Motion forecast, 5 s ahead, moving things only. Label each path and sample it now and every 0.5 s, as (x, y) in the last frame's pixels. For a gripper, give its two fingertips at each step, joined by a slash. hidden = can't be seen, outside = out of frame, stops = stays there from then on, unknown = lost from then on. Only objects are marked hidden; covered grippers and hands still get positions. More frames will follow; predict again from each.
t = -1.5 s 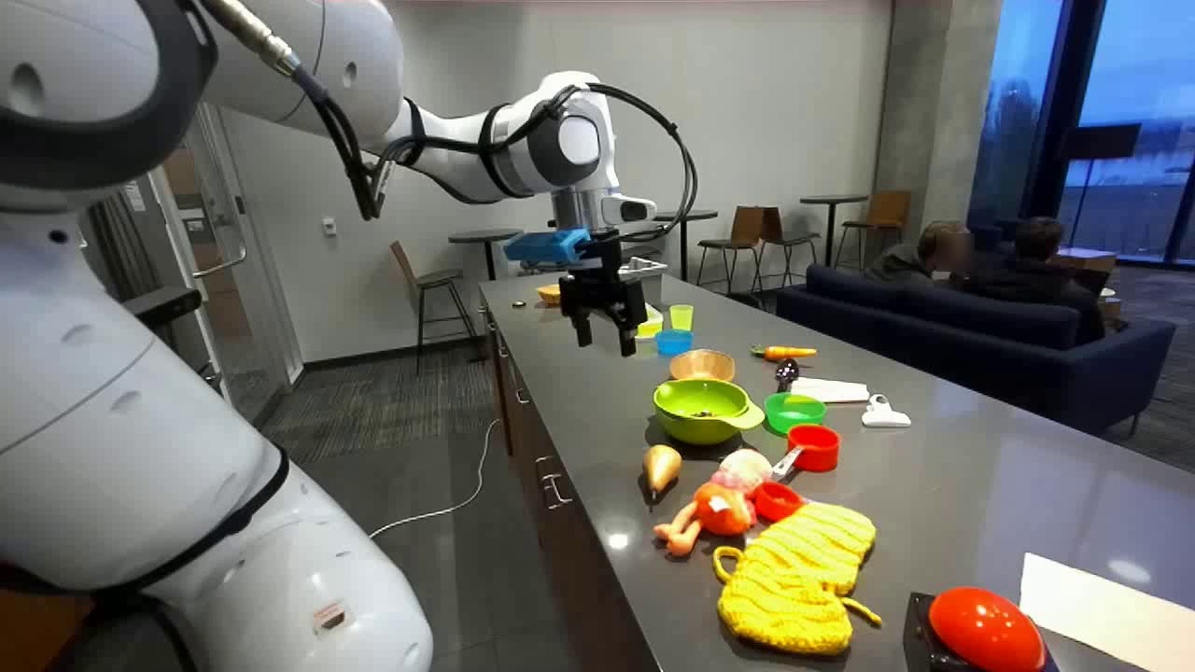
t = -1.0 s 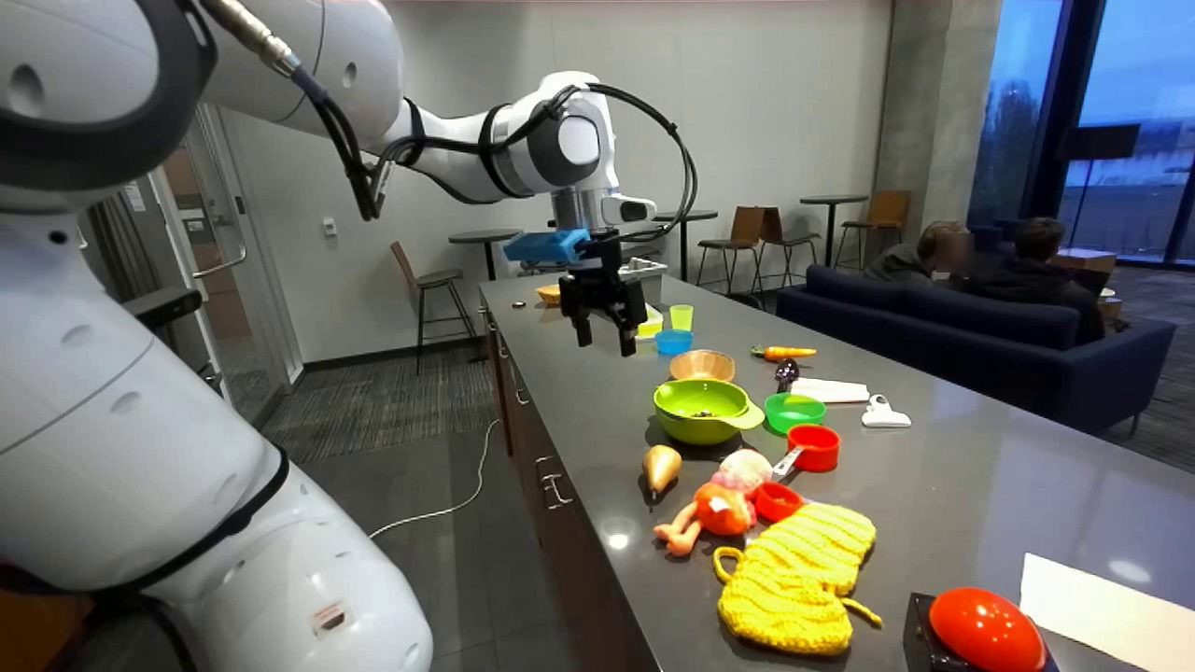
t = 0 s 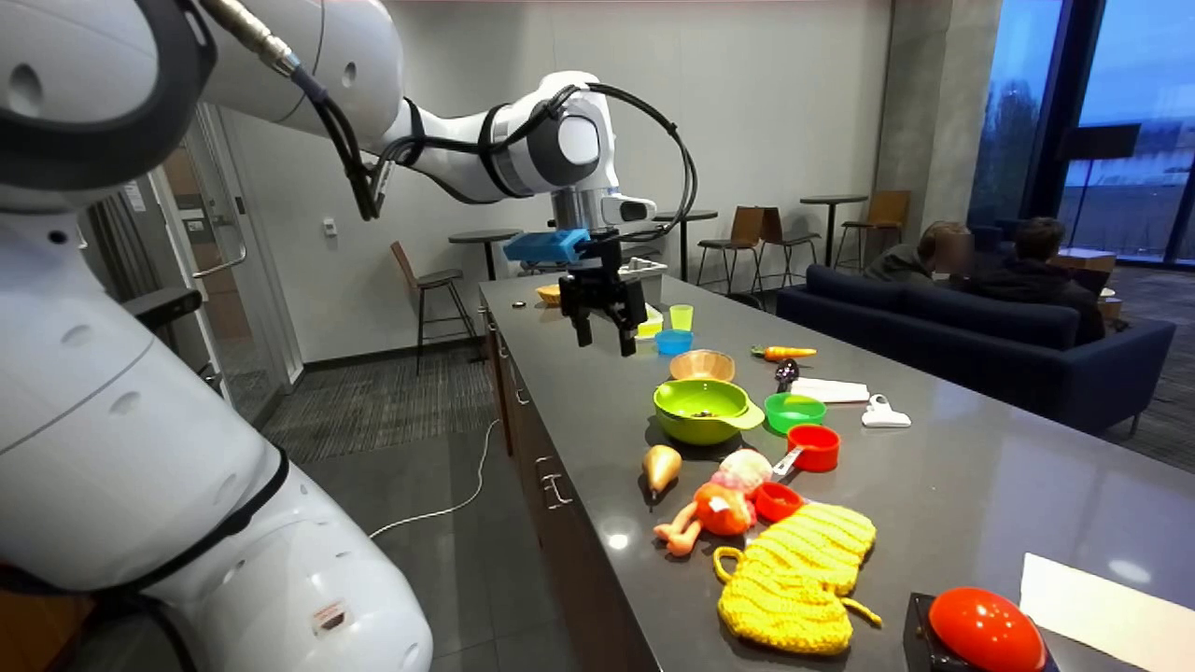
gripper: (630, 358)/(589, 349) (630, 358)/(589, 349) (630, 358)/(589, 349) (630, 359)/(589, 349) (631, 378)/(591, 367) (640, 402)/(599, 385) (643, 410)/(602, 392) (643, 426)/(603, 407) (653, 453)/(613, 430) stops

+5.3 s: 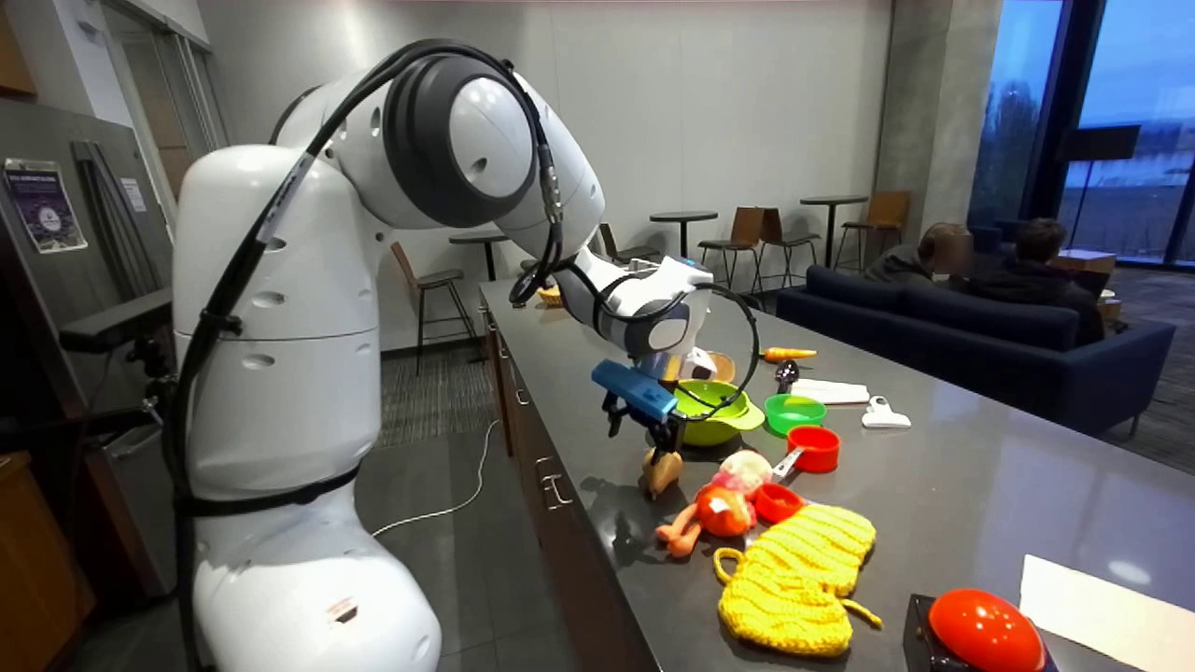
gripper: (653, 464)/(614, 438) (671, 471)/(630, 445) (676, 483)/(636, 456) (675, 488)/(635, 461) (662, 488)/(639, 471) (659, 486)/(639, 471) (658, 477)/(639, 463) (655, 463)/(640, 453) (647, 457)/(642, 453) (657, 462)/(631, 445) (665, 456)/(626, 431)

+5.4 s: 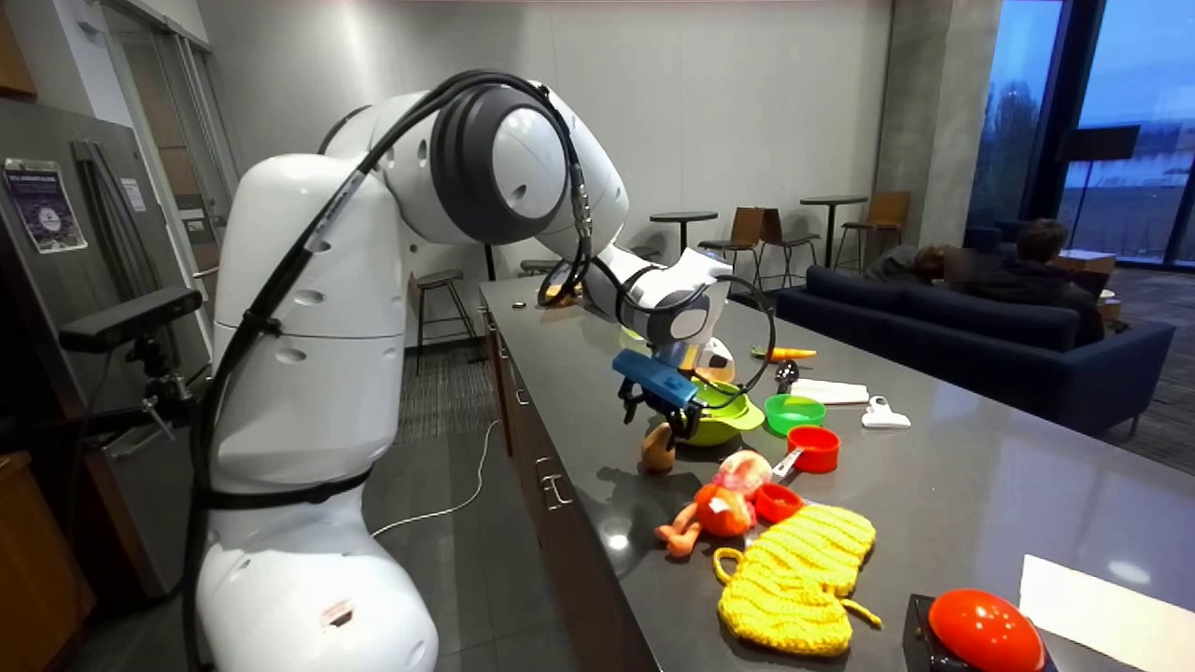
gripper: (668, 449)/(629, 425) (671, 446)/(633, 422) (670, 449)/(633, 424) (661, 446)/(641, 432) (662, 445)/(642, 431) (666, 441)/(646, 428) (678, 427)/(657, 415) (671, 433)/(640, 412) (658, 450)/(625, 423) (682, 469)/(646, 445) (673, 477)/(639, 455)

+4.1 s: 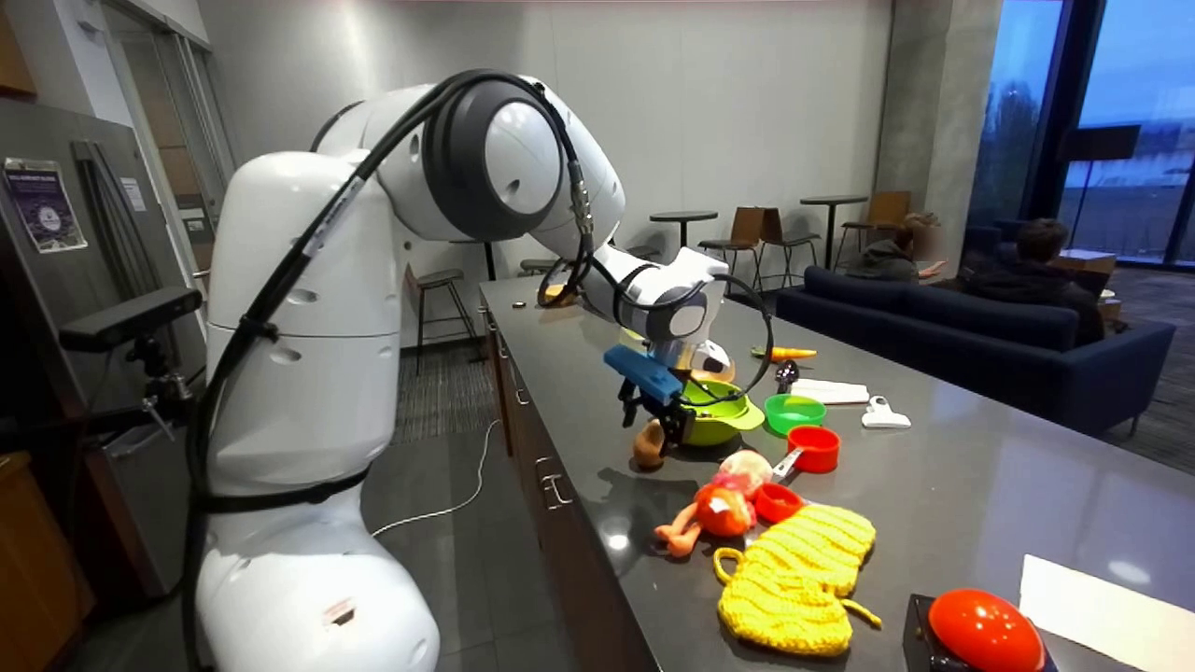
gripper: (662, 456)/(628, 429) (680, 469)/(645, 445) (678, 481)/(643, 459) (699, 478)/(661, 460) (740, 472)/(698, 456) (755, 479)/(712, 462) (754, 490)/(711, 471) (750, 497)/(709, 476) (736, 497)/(719, 488) (731, 492)/(722, 487) (722, 475)/(716, 471)

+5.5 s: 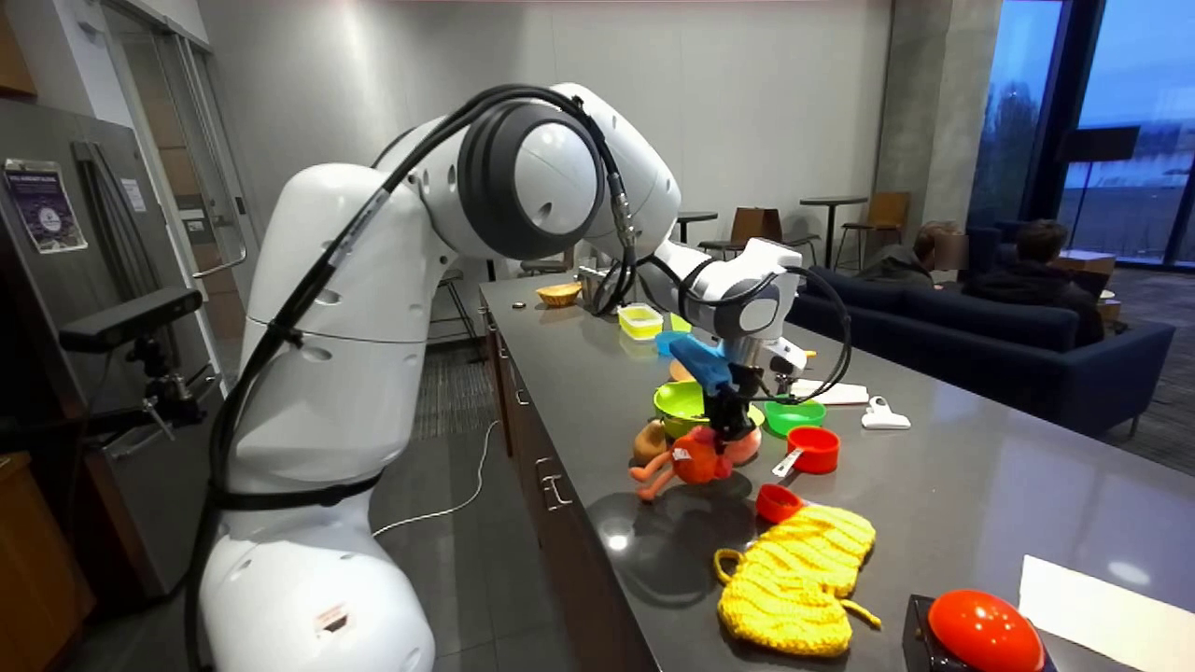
pink plush doll in red dress: (706, 452) (734, 446) (756, 460) (760, 486) (750, 501) (745, 512) (743, 524) (741, 534) (741, 548) (738, 559) (738, 560)
gripper: (717, 453)/(713, 448) (744, 446)/(741, 440) (768, 462)/(767, 456) (770, 494)/(771, 488) (755, 509)/(758, 502) (744, 513)/(748, 507) (746, 529)/(750, 523) (747, 545)/(751, 539) (745, 548)/(752, 536) (714, 525)/(721, 492) (699, 487)/(694, 451)

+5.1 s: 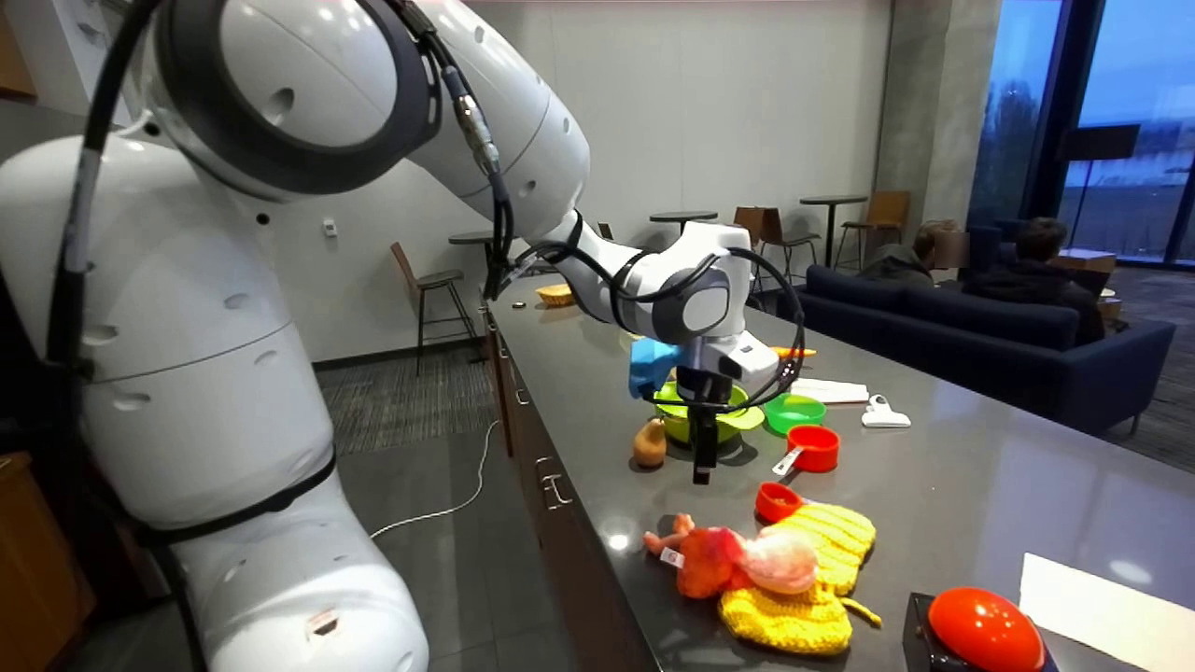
gripper: (702, 484)/(696, 449) (741, 470)/(725, 437) (785, 478)/(762, 447) (807, 486)/(780, 455) (806, 494)/(779, 463) (815, 504)/(786, 472) (818, 509)/(790, 475) (822, 503)/(793, 468) (811, 501)/(789, 463) (820, 513)/(800, 472) (820, 523)/(802, 481)

